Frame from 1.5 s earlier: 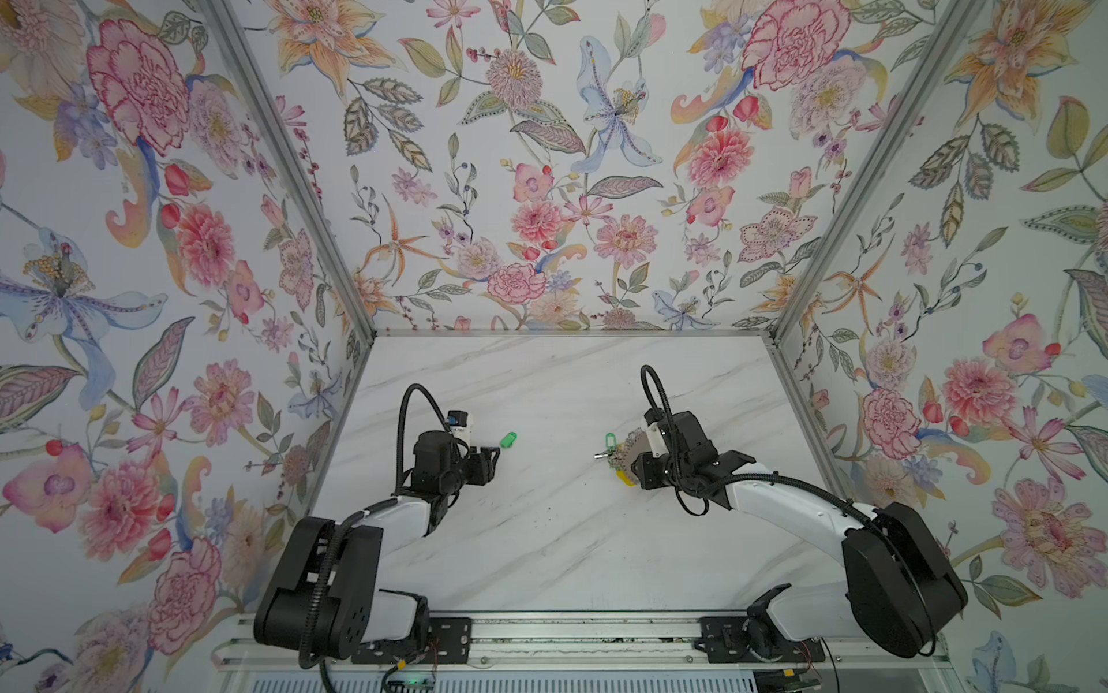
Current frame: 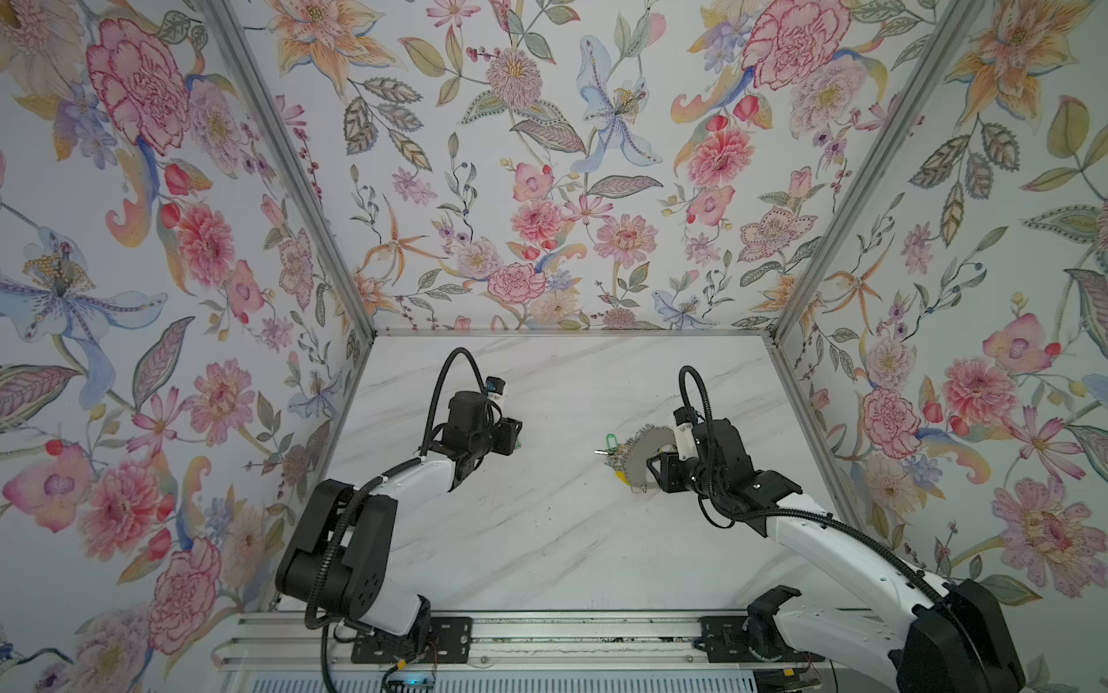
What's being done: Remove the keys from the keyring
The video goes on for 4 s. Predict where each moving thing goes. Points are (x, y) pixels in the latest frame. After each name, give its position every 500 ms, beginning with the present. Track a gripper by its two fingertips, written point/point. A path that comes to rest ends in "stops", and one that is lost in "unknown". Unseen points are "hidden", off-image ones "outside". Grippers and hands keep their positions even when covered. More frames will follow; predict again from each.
robot's left gripper: (507, 422)/(522, 425) (510, 446)/(526, 449) (514, 434)/(515, 434) (486, 441)/(501, 440) (448, 436)/(474, 434) (383, 442)/(429, 429) (384, 446)/(431, 438) (398, 434)/(443, 432) (401, 422)/(446, 421)
robot's right gripper: (648, 461)/(661, 460) (649, 464)/(662, 463) (650, 464)/(663, 463) (649, 468)/(662, 467) (664, 462)/(680, 461) (711, 443)/(752, 450) (727, 436)/(771, 443) (712, 431)/(756, 434) (712, 426)/(755, 429)

